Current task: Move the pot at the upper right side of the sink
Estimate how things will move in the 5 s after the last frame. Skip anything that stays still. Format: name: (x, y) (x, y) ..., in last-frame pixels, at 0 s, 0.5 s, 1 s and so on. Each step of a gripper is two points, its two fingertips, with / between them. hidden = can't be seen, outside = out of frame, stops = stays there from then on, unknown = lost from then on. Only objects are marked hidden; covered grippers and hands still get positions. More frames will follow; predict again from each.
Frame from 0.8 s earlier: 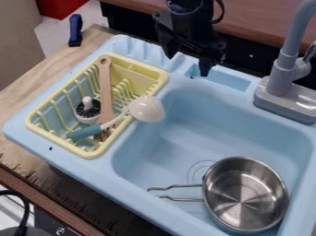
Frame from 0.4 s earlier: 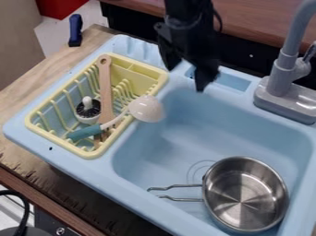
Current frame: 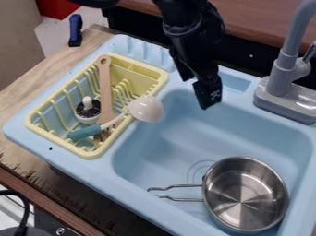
steel pot with wire handle: (242, 195) (242, 195) (242, 195) (242, 195) (242, 196) (243, 183) (243, 171) (250, 160) (262, 151) (244, 150) (222, 144)
black robot gripper: (186, 80)/(207, 107) (207, 106)/(222, 138) (222, 130)/(232, 160) (229, 149)/(236, 171) (236, 169)/(239, 182) (237, 156)/(240, 168) (237, 143)/(241, 153) (233, 136)/(237, 144) (226, 134)/(230, 139) (206, 132)/(214, 137) (183, 129)/(192, 133)

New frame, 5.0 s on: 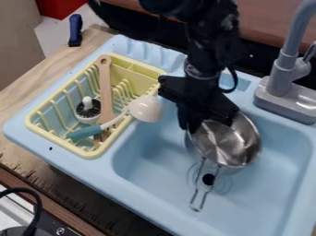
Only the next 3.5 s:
steel pot with wire handle: (222, 144) (213, 145) (197, 142) (193, 141) (194, 144) stops
black robot gripper: (183, 129)/(192, 133) (176, 130)/(184, 135) (162, 127)/(168, 133) (162, 127)/(170, 134) (167, 114)/(192, 130) (179, 104)/(209, 127) (195, 97)/(224, 124) (208, 91)/(236, 122)

